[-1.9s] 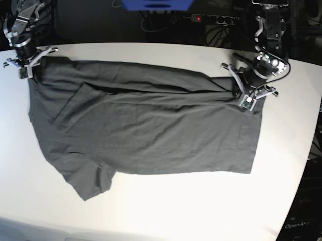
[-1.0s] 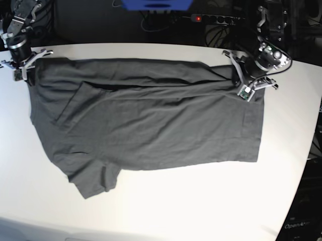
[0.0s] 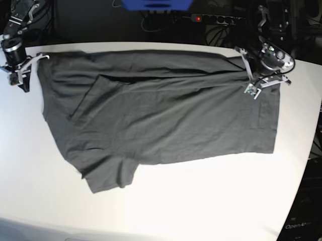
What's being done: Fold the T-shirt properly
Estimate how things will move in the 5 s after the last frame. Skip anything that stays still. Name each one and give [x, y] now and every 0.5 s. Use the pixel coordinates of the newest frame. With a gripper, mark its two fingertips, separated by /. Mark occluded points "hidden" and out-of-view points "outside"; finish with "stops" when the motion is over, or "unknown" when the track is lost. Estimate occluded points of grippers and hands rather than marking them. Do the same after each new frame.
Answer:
robot's left gripper: [253, 74]/[252, 74] [251, 86]/[250, 86] [261, 100]/[260, 99] [294, 129]/[293, 128] [279, 147]/[278, 147] [283, 146]/[282, 146] [286, 144]/[285, 144] [294, 145]/[278, 143] [286, 153]/[270, 153] [277, 149]/[263, 149] [276, 150]/[262, 150]

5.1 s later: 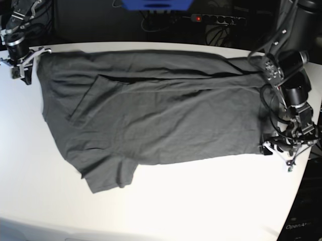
robot's left gripper: [277, 150]/[262, 150] [278, 149]/[264, 151] [269, 149]/[261, 151] [264, 150]/[261, 151] [262, 149]/[261, 149] [262, 147]/[261, 148] [262, 147]/[261, 147] [261, 147]/[260, 147] [261, 146]/[260, 146] [258, 147]/[257, 147] [255, 147]/[254, 148]
robot's right gripper: [26, 84]/[26, 84] [26, 84]/[26, 84] [26, 84]/[26, 84] [26, 91]/[25, 91] [21, 161]/[20, 161] [65, 178]/[64, 178] [82, 182]/[69, 184] [93, 176]/[76, 179] [100, 175]/[83, 179] [94, 173]/[78, 179] [97, 178]/[81, 184]

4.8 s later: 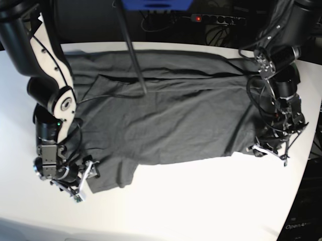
dark grey T-shirt: [151, 111] [151, 111] [151, 111] [151, 111] [150, 112] [146, 112] stops
robot's left gripper: [255, 147]/[254, 148] [255, 148]/[254, 148] [255, 148]/[254, 148] [255, 148]/[254, 148] [255, 148]/[254, 148] [243, 145]/[242, 146] [241, 143]/[240, 143] [254, 138]/[253, 138] [256, 137]/[255, 137] [256, 137]/[255, 137] [254, 138]/[252, 138]
robot's right gripper: [96, 176]/[80, 182] [98, 172]/[82, 178] [102, 165]/[86, 171] [98, 168]/[96, 168] [92, 167]/[91, 168] [83, 156]/[82, 156] [80, 156]/[79, 156] [70, 145]/[69, 145] [76, 162]/[71, 165] [84, 162]/[66, 171] [83, 170]/[65, 177]

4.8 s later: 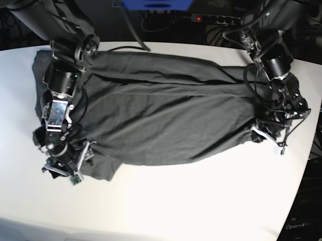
robot's right gripper: [88, 166]/[70, 174] [88, 169]/[69, 174] [92, 164]/[74, 167] [91, 168]/[73, 170] [88, 165]/[70, 167] [81, 165]/[77, 166] [75, 164]/[74, 164] [64, 162]/[63, 162] [70, 161]/[54, 163] [73, 175]/[54, 176] [78, 169]/[60, 171]

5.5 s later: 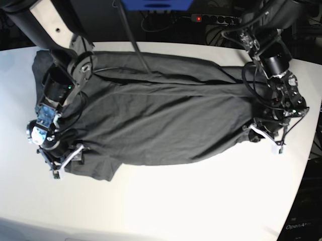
dark grey T-shirt: [144, 110] [144, 110] [142, 101] [144, 97] [144, 93] [142, 87] [142, 84] [141, 81] stops
robot's left gripper: [252, 137]/[251, 137] [252, 137]/[251, 137] [259, 135]/[258, 135] [263, 132]/[262, 132] [267, 124]/[266, 124] [267, 115]/[266, 115] [267, 112]/[265, 112] [274, 106]/[273, 106] [274, 97]/[273, 97] [270, 89]/[269, 89] [271, 89]/[270, 89]
robot's right gripper: [81, 163]/[67, 163] [74, 161]/[73, 161] [61, 150]/[60, 150] [49, 144]/[47, 144] [43, 123]/[42, 123] [44, 102]/[43, 102] [46, 83]/[45, 84] [49, 71]/[48, 71] [53, 64]/[52, 64] [55, 62]/[54, 62] [53, 60]/[52, 61]

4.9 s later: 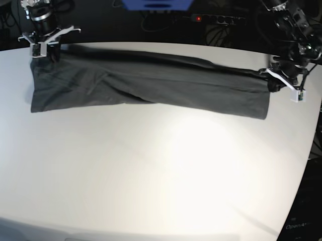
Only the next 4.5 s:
robot's left gripper: [272, 90]/[270, 90] [270, 86]/[269, 86] [270, 86]/[269, 86] [274, 86]/[267, 86] [276, 85]/[266, 86] [276, 85]/[265, 85] [276, 85]/[265, 85] [276, 85]/[265, 85] [276, 85]/[266, 85] [281, 82]/[271, 83]
robot's right gripper: [53, 61]/[52, 61] [54, 54]/[53, 54] [61, 54]/[50, 54] [50, 52]/[39, 51] [37, 58]/[27, 56] [29, 69]/[19, 68] [13, 82]/[11, 82] [36, 85]/[35, 85] [44, 91]/[44, 91] [45, 92]/[44, 92]

